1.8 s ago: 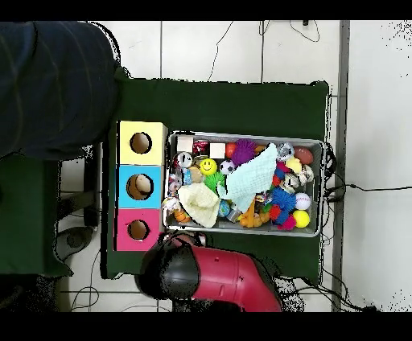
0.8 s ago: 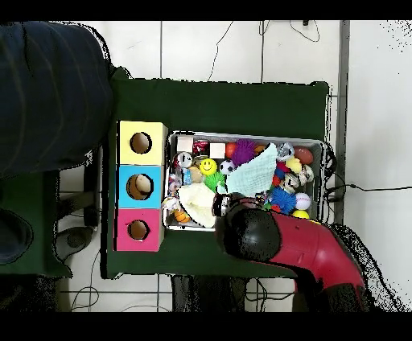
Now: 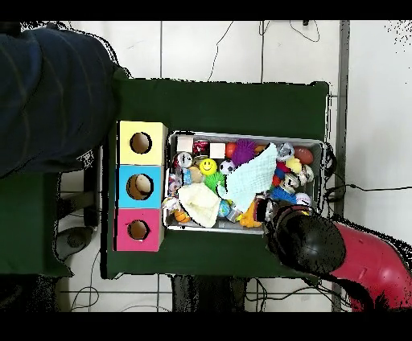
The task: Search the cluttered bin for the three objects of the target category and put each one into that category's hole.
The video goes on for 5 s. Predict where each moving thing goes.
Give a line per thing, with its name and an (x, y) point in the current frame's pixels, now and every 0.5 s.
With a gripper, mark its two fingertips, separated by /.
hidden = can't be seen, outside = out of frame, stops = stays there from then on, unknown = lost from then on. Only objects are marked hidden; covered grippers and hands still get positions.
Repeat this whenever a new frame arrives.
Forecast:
small brown plush animal: (259, 219) (259, 219) hidden hidden hidden (259, 219) (259, 219) (256, 219) (253, 219) stops
orange wooden toy: (248, 216) (248, 216) (248, 216) (248, 216) (248, 216) (248, 216) (248, 216) (245, 216) (243, 215) stops
gripper: (268, 200)/(283, 203) (270, 207)/(284, 208) (261, 211)/(275, 211) (254, 215)/(266, 213) (249, 218)/(261, 215) (261, 215)/(273, 213) (269, 213)/(281, 211) (263, 219)/(274, 216) (259, 219)/(270, 216) (258, 223)/(269, 220) (246, 227)/(258, 225)

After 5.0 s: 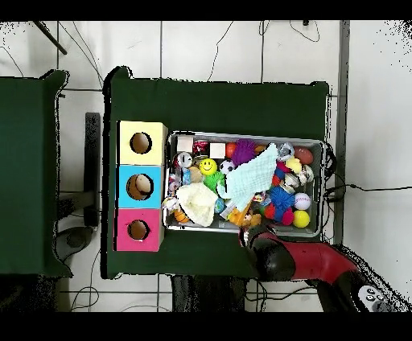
orange wooden toy: (239, 215) (240, 214) (240, 214) (240, 214) (241, 214) (242, 214) (244, 213) stops
gripper: (246, 227)/(258, 225) (232, 227)/(244, 224) (226, 226)/(238, 223) (227, 224)/(239, 221) (236, 221)/(248, 218) (238, 217)/(250, 215) (239, 215)/(251, 213) (244, 216)/(256, 213) (247, 217)/(258, 215) (252, 217)/(264, 215) (271, 225)/(283, 224)

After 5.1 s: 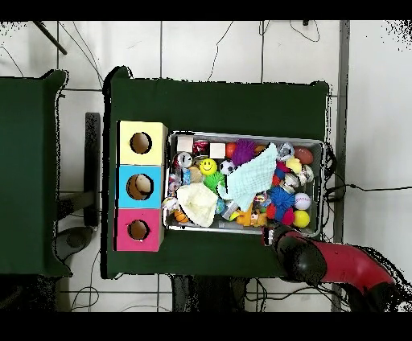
gripper: (268, 226)/(280, 225) (250, 225)/(262, 222) (242, 224)/(253, 221) (242, 223)/(253, 221) (247, 223)/(259, 221) (254, 223)/(265, 221) (256, 220)/(267, 218) (254, 219)/(265, 217) (256, 218)/(261, 217) (259, 217)/(259, 217) (260, 218)/(261, 218)

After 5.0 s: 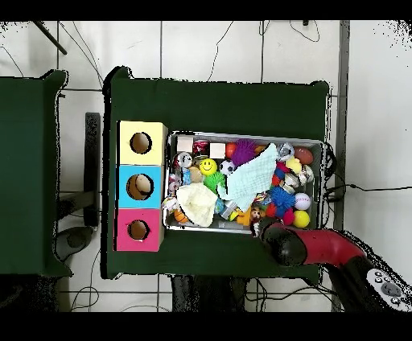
gripper: (260, 218)/(260, 218) (264, 215)/(264, 215) (264, 207)/(264, 207) (256, 206)/(269, 203) (250, 210)/(262, 207) (245, 214)/(256, 210) (252, 212)/(263, 209) (260, 207)/(271, 204) (251, 212)/(262, 208) (257, 212)/(268, 208) (261, 213)/(272, 209)

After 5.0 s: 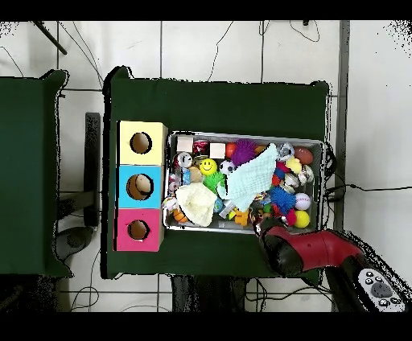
small brown plush animal: (258, 216) (257, 217) (257, 217) (256, 217) (254, 222) (247, 227) (238, 219) (223, 216) (204, 217) (178, 224) (158, 237)
green bowl: hidden hidden hidden hidden hidden hidden (55, 83) (6, 157) hidden hidden (1, 225)
orange bowl: hidden hidden hidden (7, 31) (2, 106) hidden (47, 89) hidden hidden hidden hidden
gripper: (261, 213)/(272, 209) (256, 215)/(267, 210) (254, 215)/(265, 211) (257, 214)/(257, 214) (255, 217)/(255, 217) (250, 227)/(250, 227) (239, 221)/(239, 221) (228, 213)/(228, 213) (211, 211)/(211, 211) (184, 216)/(184, 216) (159, 233)/(159, 233)

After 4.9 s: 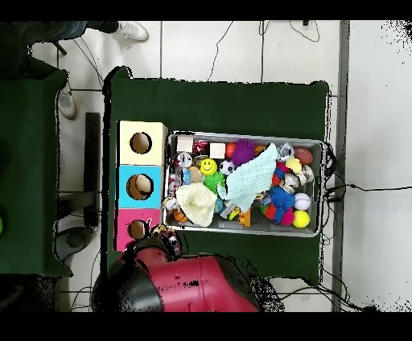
small brown plush animal: (162, 234) (151, 244) (145, 251) (141, 258) (139, 259) (138, 248) (138, 238) (138, 233) (138, 232) stops
gripper: (163, 230)/(163, 230) (151, 241)/(151, 241) (148, 249)/(148, 249) (143, 255)/(143, 255) (140, 258)/(140, 258) (139, 245)/(139, 245) (139, 233)/(139, 233) (140, 231)/(140, 231) (140, 231)/(140, 231) (133, 231)/(147, 231) (135, 232)/(149, 232)

